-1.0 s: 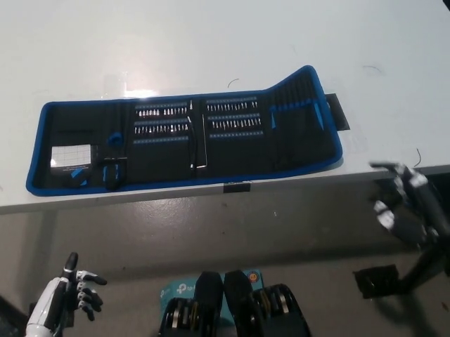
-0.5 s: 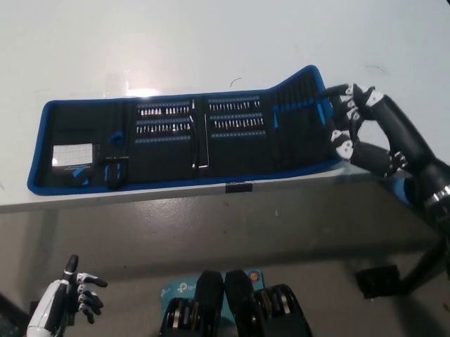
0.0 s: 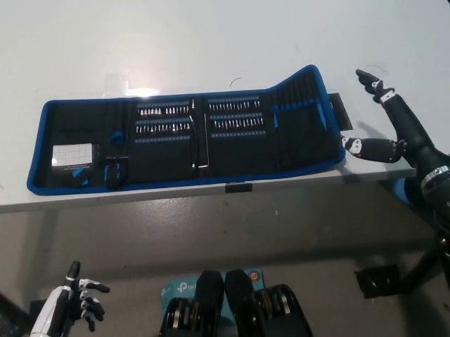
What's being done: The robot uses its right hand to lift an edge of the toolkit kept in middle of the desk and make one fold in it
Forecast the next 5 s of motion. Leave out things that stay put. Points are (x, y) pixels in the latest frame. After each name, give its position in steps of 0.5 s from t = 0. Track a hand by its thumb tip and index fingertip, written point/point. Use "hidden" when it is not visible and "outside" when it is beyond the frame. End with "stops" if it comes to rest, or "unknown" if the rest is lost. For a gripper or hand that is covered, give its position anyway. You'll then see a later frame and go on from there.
black toolkit case with blue trim: (191, 140) (189, 140) (186, 140) (179, 141) (176, 143) (167, 144) (145, 148) (140, 151) (136, 151) (133, 151) (122, 150)
left robot hand: (77, 263)/(109, 290) (77, 262)/(110, 290) (79, 261)/(111, 290) (79, 263)/(112, 292) (78, 264)/(111, 293) (79, 264)/(110, 294) (84, 263)/(116, 291) (87, 262)/(117, 291) (88, 262)/(118, 292) (89, 261)/(119, 292) (87, 266)/(118, 296)
right robot hand: (341, 138)/(356, 72) (300, 174)/(328, 121) (303, 162)/(327, 123) (310, 148)/(325, 129) (308, 140)/(317, 131) (288, 141)/(293, 129) (232, 157)/(230, 137) (220, 161)/(216, 146) (214, 162)/(208, 149) (210, 159)/(203, 146) (186, 164)/(172, 102)

